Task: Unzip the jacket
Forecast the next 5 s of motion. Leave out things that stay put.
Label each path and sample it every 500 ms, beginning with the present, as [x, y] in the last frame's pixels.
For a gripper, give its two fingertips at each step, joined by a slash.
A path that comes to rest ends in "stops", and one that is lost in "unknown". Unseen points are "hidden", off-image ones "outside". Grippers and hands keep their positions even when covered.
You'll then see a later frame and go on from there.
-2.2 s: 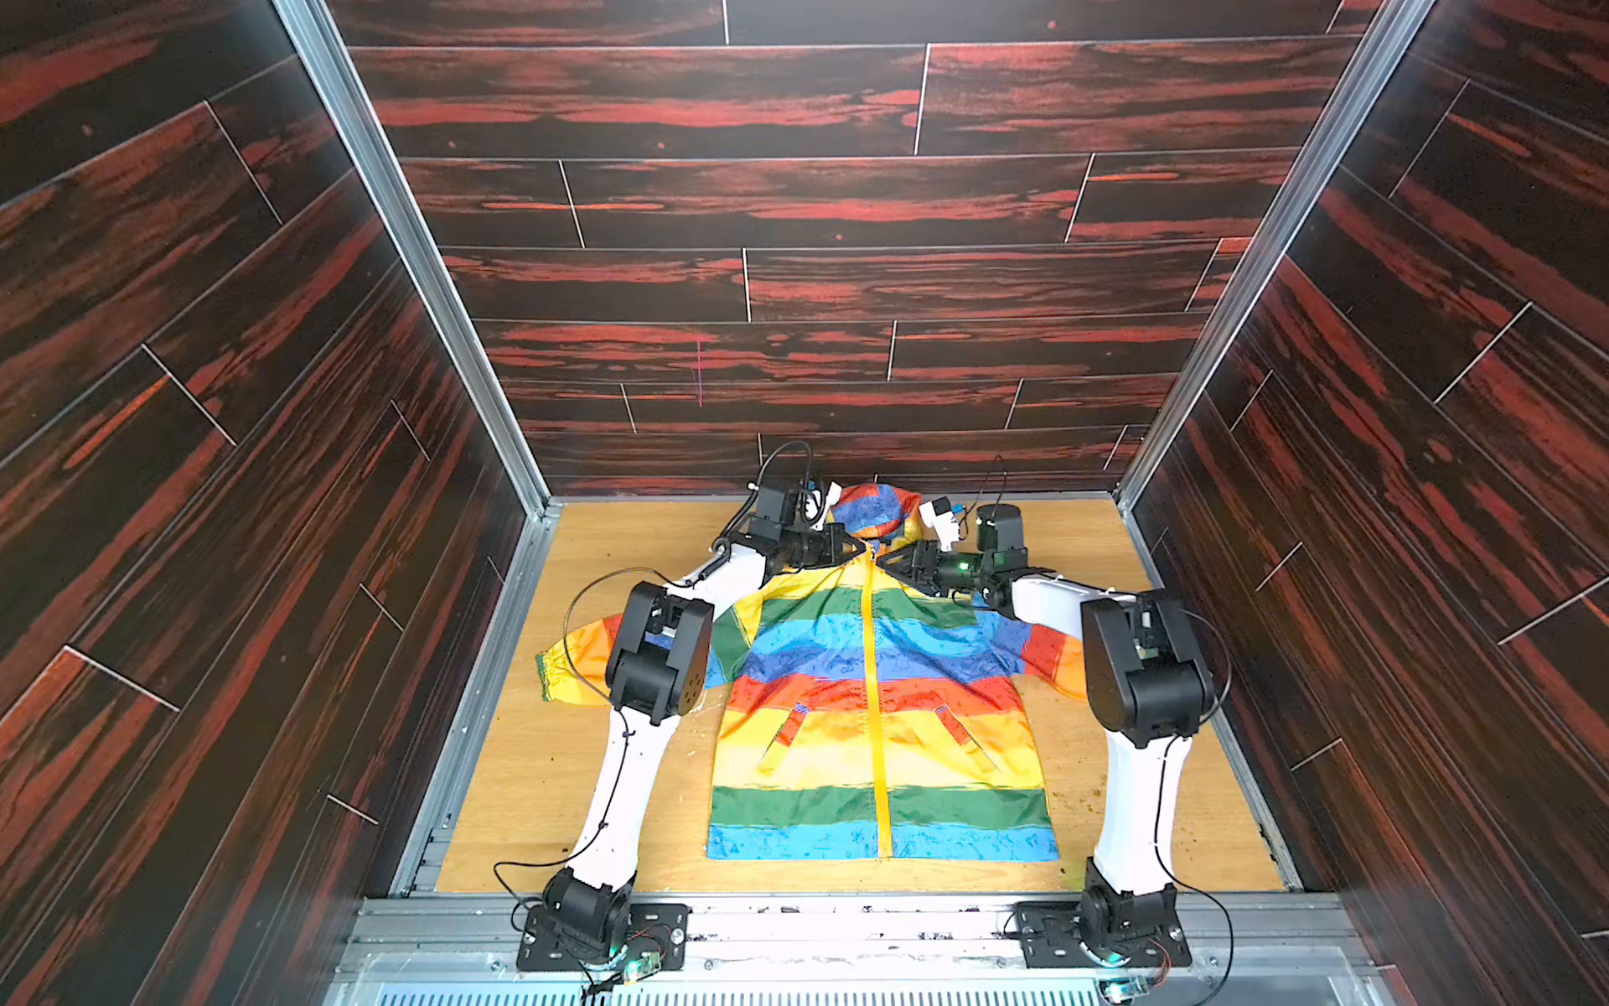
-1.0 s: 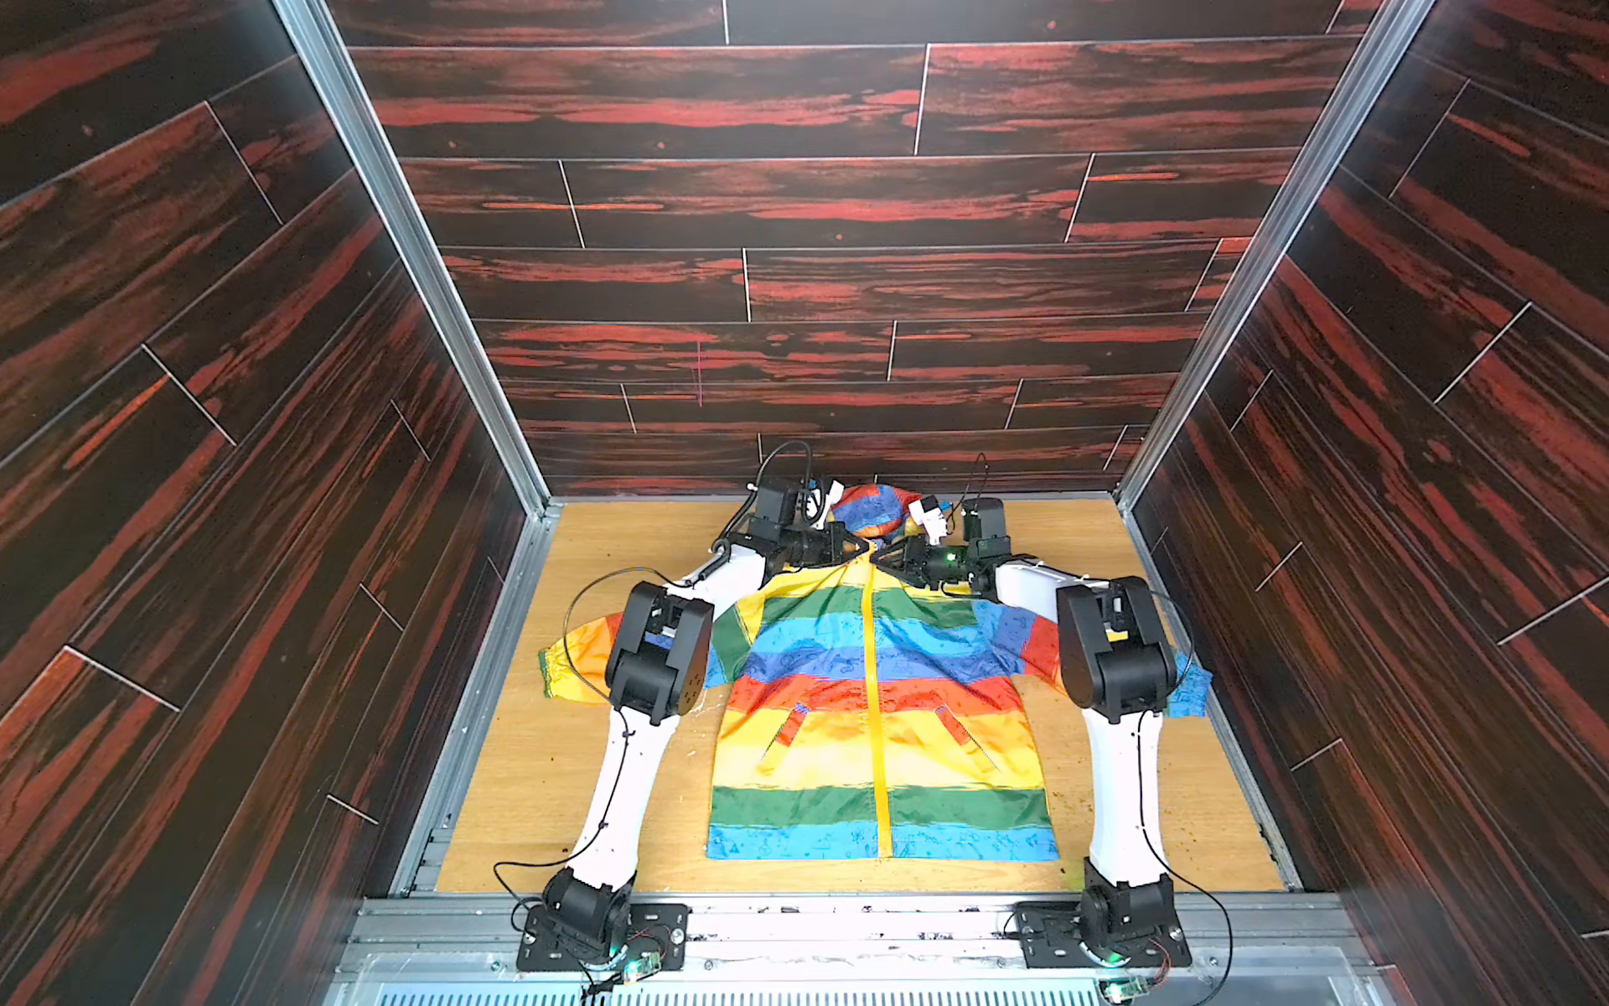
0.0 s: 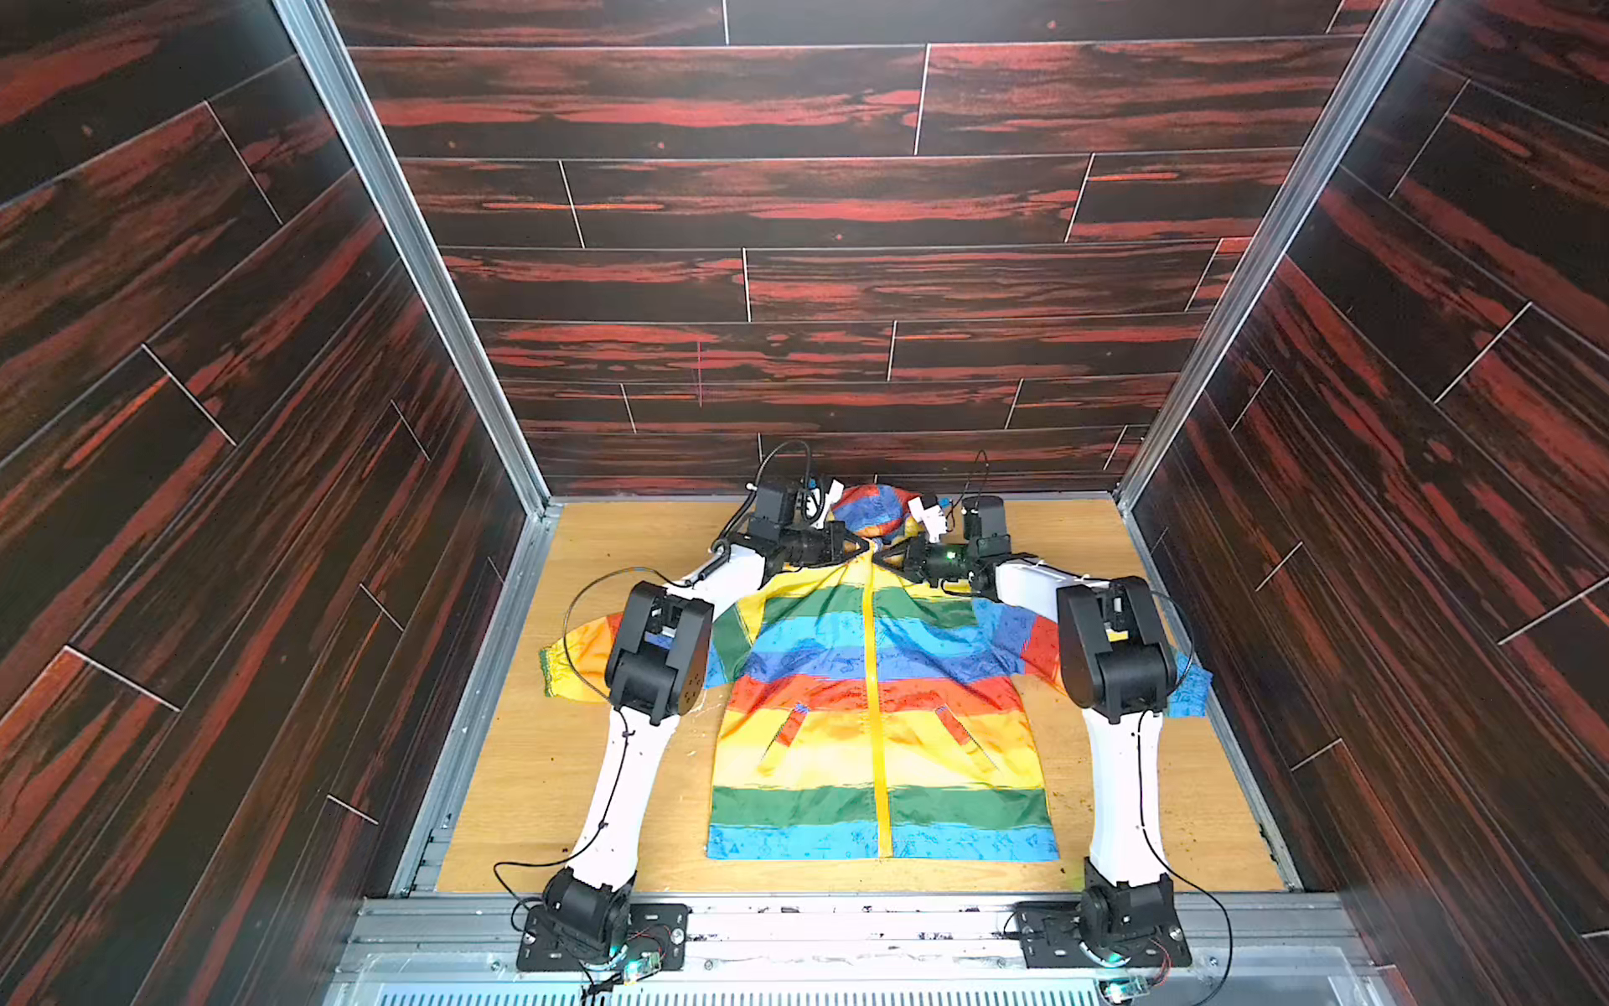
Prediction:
robot's right gripper: [872, 549]/[872, 550] [871, 590]/[871, 590] [894, 554]/[911, 555] [895, 599]/[902, 600] [885, 589]/[888, 591] [888, 574]/[889, 577] [885, 567]/[885, 570] [885, 568]/[884, 570] [884, 570]/[884, 571] [882, 577]/[882, 577] [883, 589]/[883, 589]

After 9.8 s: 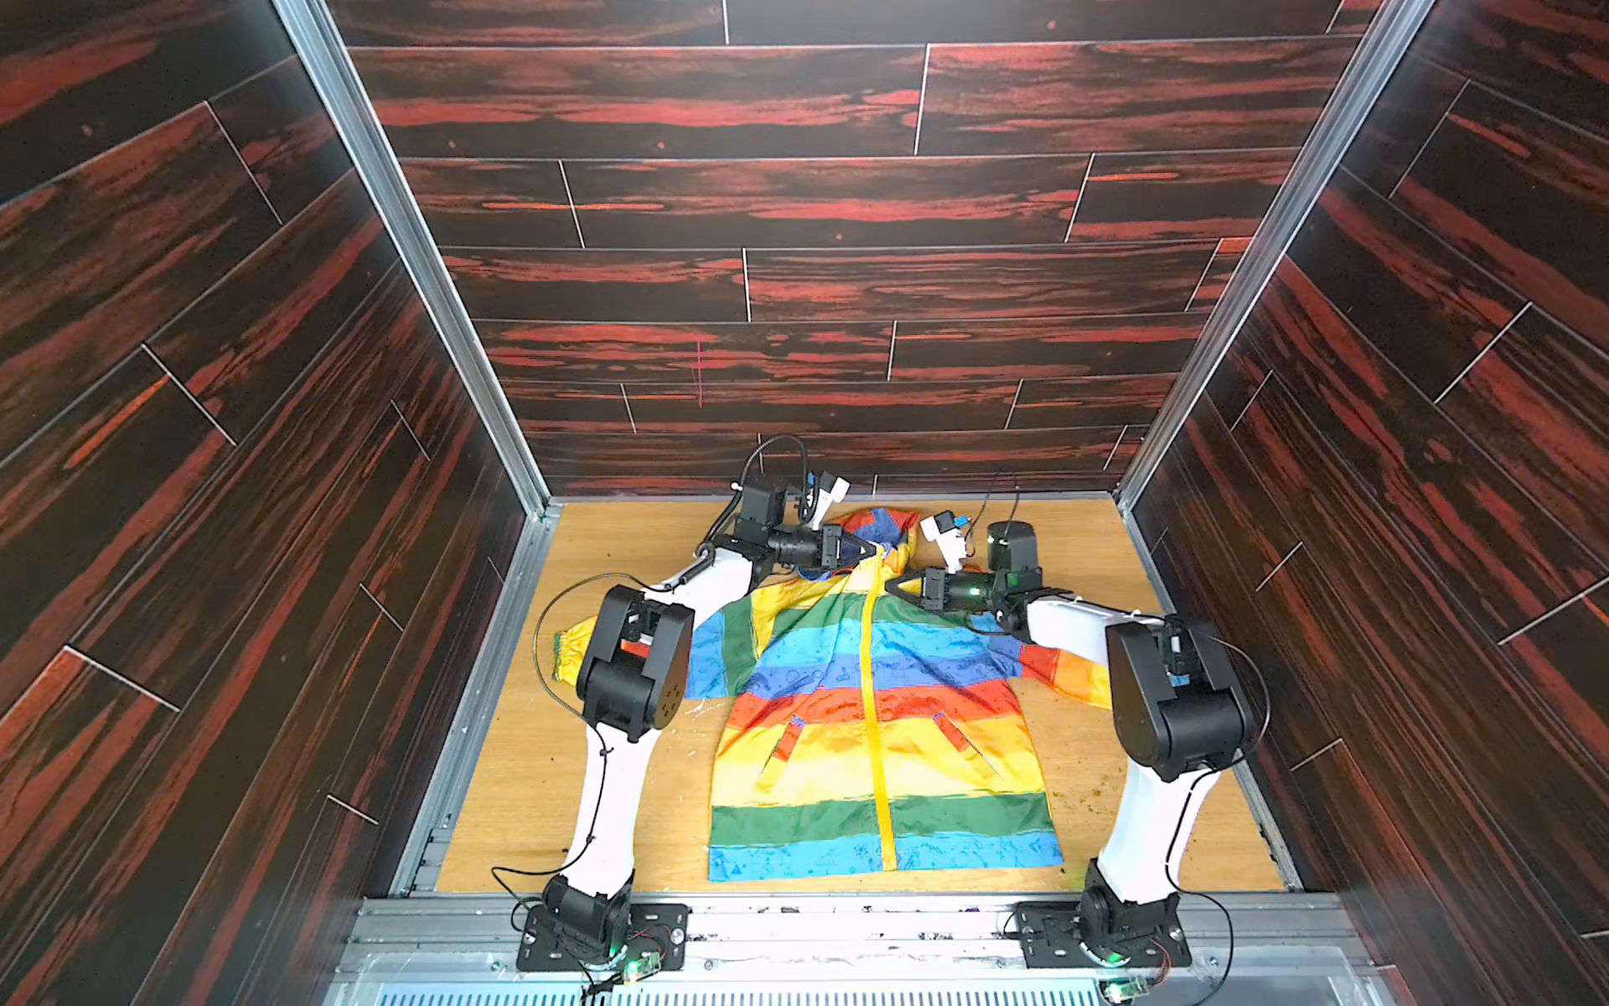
robot's left gripper: [876, 550]/[876, 550] [879, 550]/[879, 550] [880, 552]/[881, 552] [882, 554]/[882, 554] [881, 554]/[882, 554] [878, 558]/[879, 558] [874, 556]/[875, 556] [876, 555]/[877, 555] [871, 540]/[872, 540] [868, 533]/[868, 533] [862, 510]/[862, 510]
robot's right gripper: [886, 580]/[890, 579] [892, 556]/[896, 552] [880, 562]/[882, 559] [876, 561]/[878, 560] [877, 562]/[877, 562] [876, 564]/[877, 564] [882, 559]/[882, 559] [890, 566]/[890, 566] [888, 577]/[888, 577] [892, 599]/[892, 599] [874, 660]/[874, 660]

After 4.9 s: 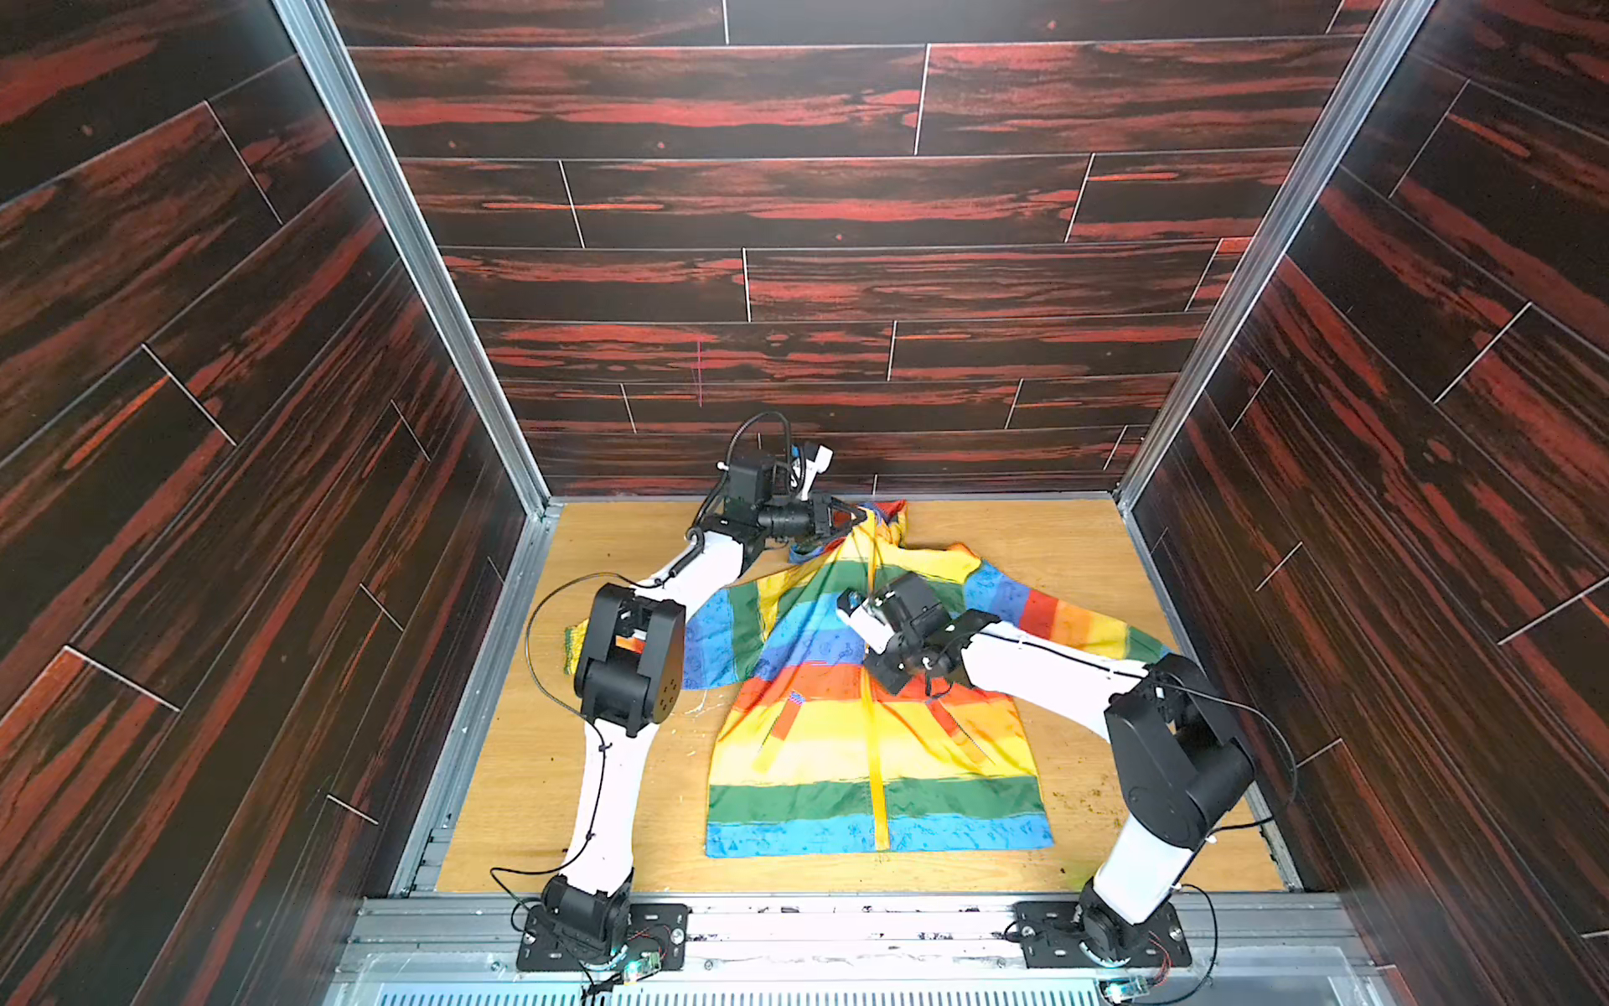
robot's left gripper: [864, 513]/[864, 513] [855, 521]/[855, 521] [847, 521]/[848, 520] [844, 512]/[844, 512] [837, 514]/[837, 514] [829, 523]/[830, 522] [799, 516]/[799, 516] [778, 537]/[813, 521] [732, 618]/[775, 612] [684, 788]/[727, 790] [699, 808]/[705, 808]
robot's right gripper: [876, 651]/[876, 651] [866, 713]/[866, 713] [865, 756]/[865, 756] [859, 802]/[859, 802] [863, 827]/[864, 827] [863, 832]/[863, 831] [867, 846]/[867, 846] [839, 840]/[865, 788] [940, 755]/[987, 760] [995, 792]/[1038, 808] [1002, 800]/[1020, 806]

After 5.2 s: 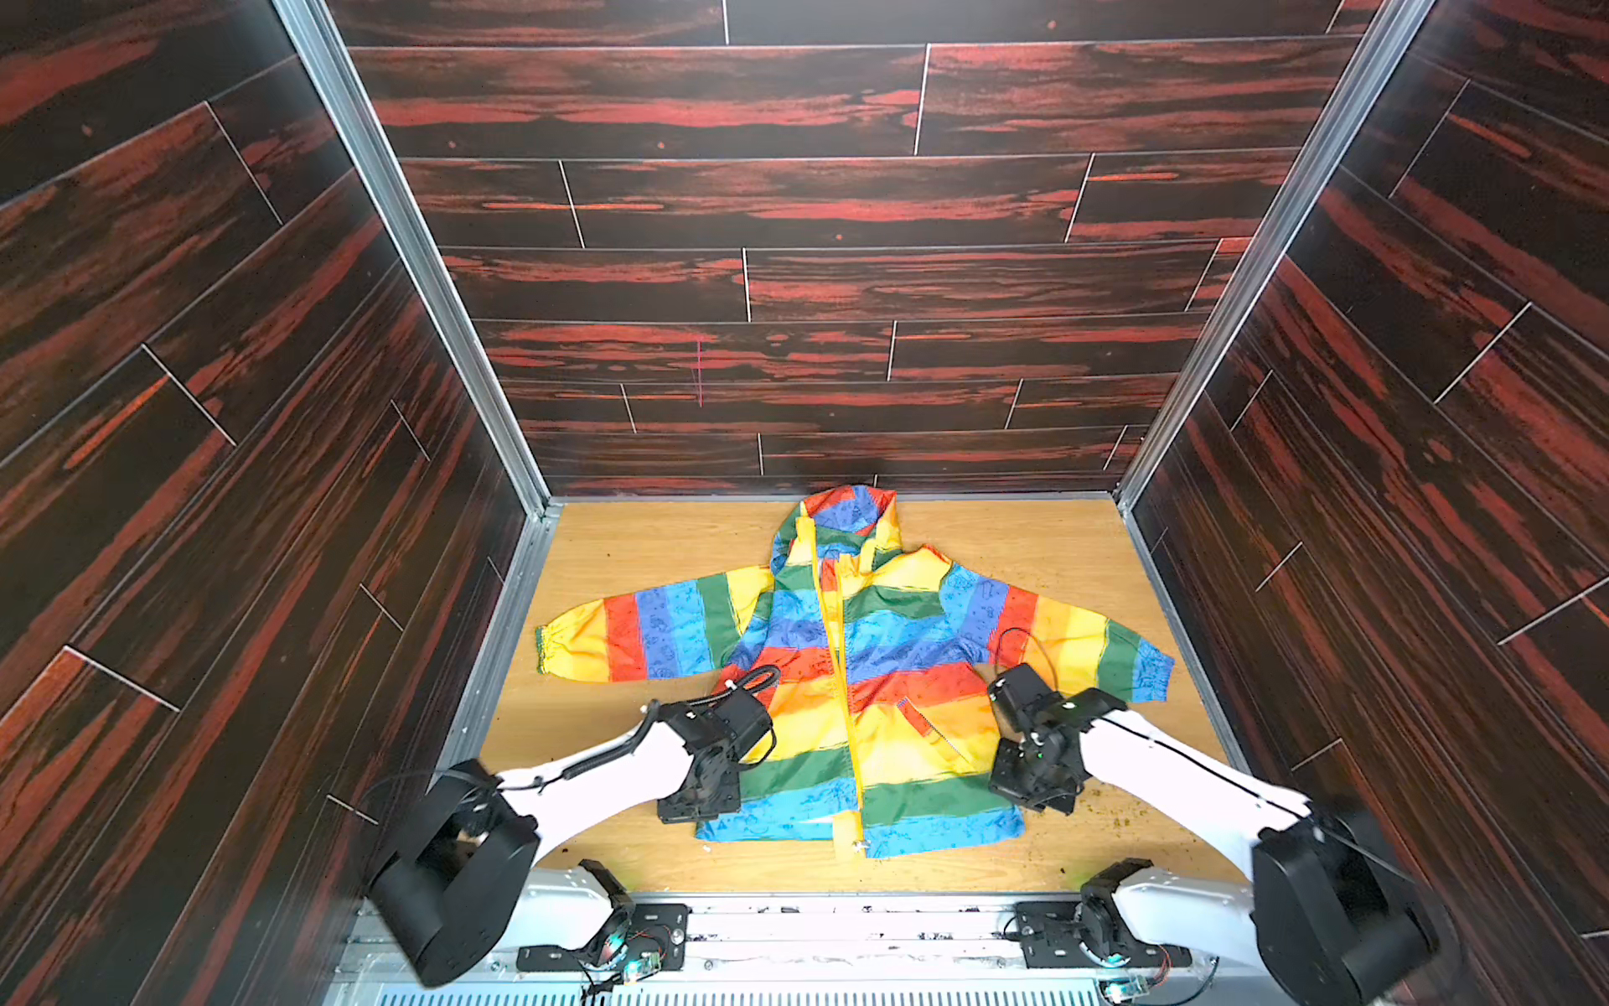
robot's left gripper: [701, 808]/[701, 808] [698, 793]/[698, 793] [654, 811]/[692, 800] [770, 761]/[800, 768] [679, 767]/[738, 763] [712, 788]/[741, 786] [705, 812]/[720, 809] [610, 677]/[665, 649] [621, 609]/[669, 590] [573, 647]/[626, 629] [596, 649]/[628, 637]
robot's right gripper: [1017, 792]/[1017, 793] [1041, 767]/[1041, 767] [1031, 770]/[1055, 791] [985, 731]/[1015, 742] [1002, 706]/[1042, 723] [1006, 726]/[1027, 736] [1033, 763]/[1034, 763] [1054, 644]/[1099, 674] [1062, 594]/[1104, 613] [1078, 628]/[1124, 649] [1077, 639]/[1108, 653]

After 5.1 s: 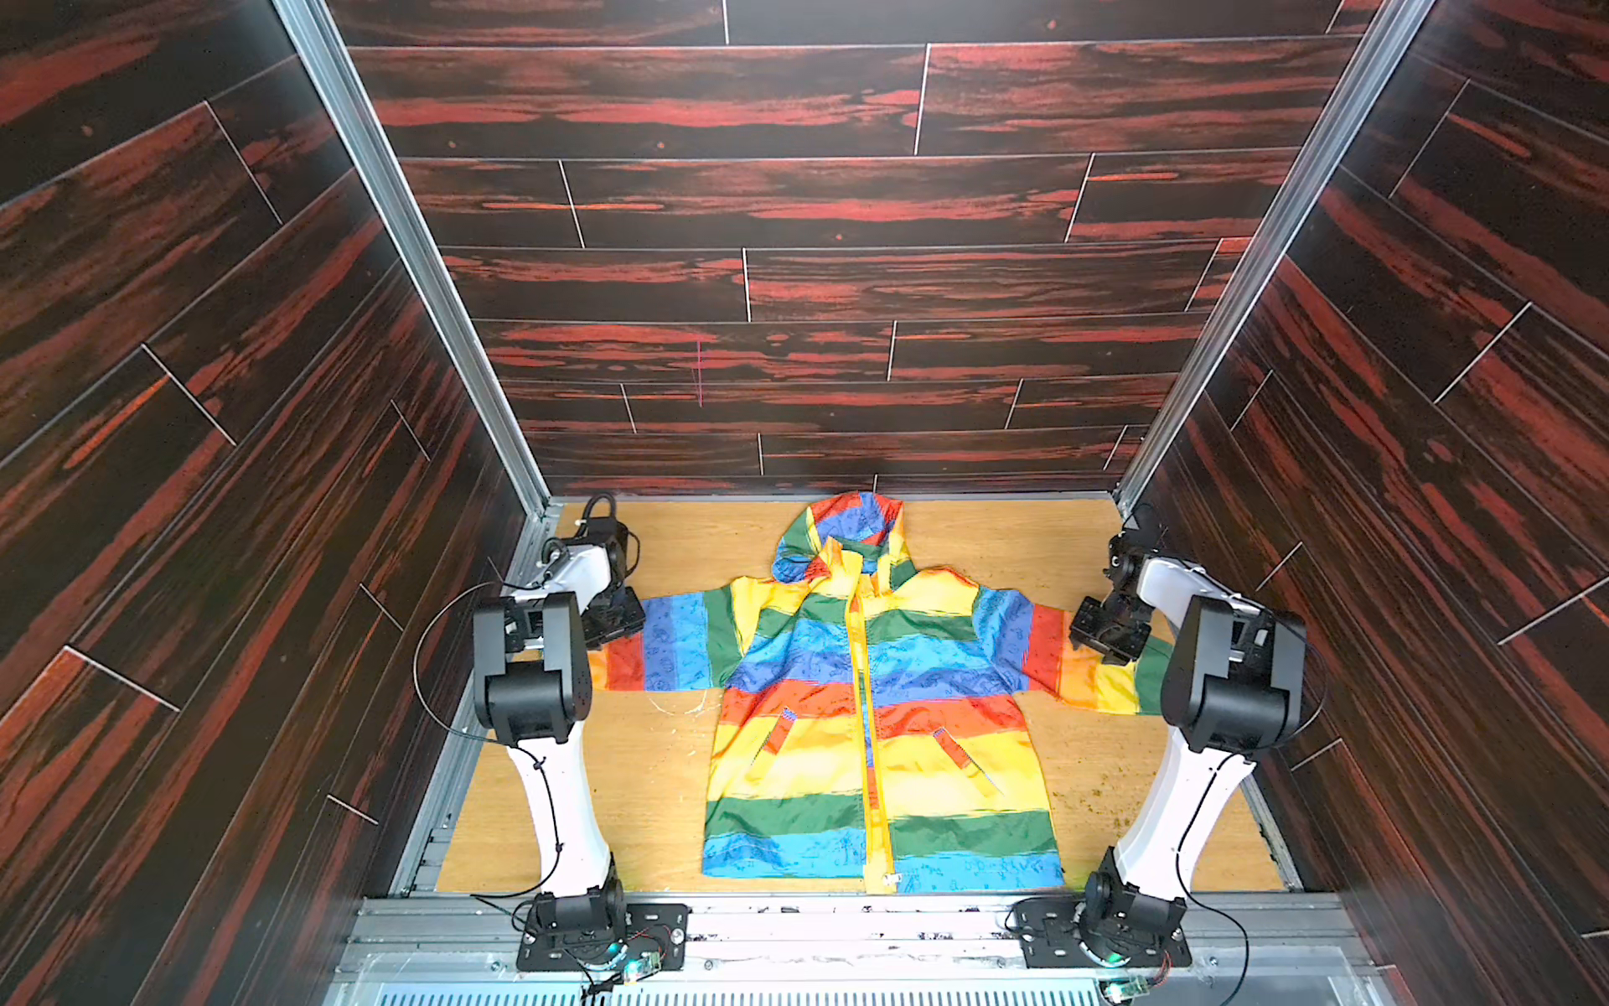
robot's left gripper: [600, 648]/[626, 638] [609, 660]/[609, 660] [580, 686]/[586, 682] [588, 606]/[635, 581] [619, 639]/[659, 619] [723, 606]/[750, 597] [724, 602]/[752, 594] [725, 585]/[775, 575] [739, 665]/[786, 664] [726, 785]/[773, 786] [720, 805]/[768, 803]
robot's right gripper: [1082, 641]/[1106, 653] [1104, 652]/[1104, 652] [1131, 675]/[1131, 675] [1058, 581]/[1084, 595] [958, 577]/[980, 581] [903, 578]/[912, 579] [922, 584]/[933, 585] [957, 589]/[979, 597] [887, 543]/[915, 548] [870, 549]/[897, 553] [875, 555]/[890, 557]

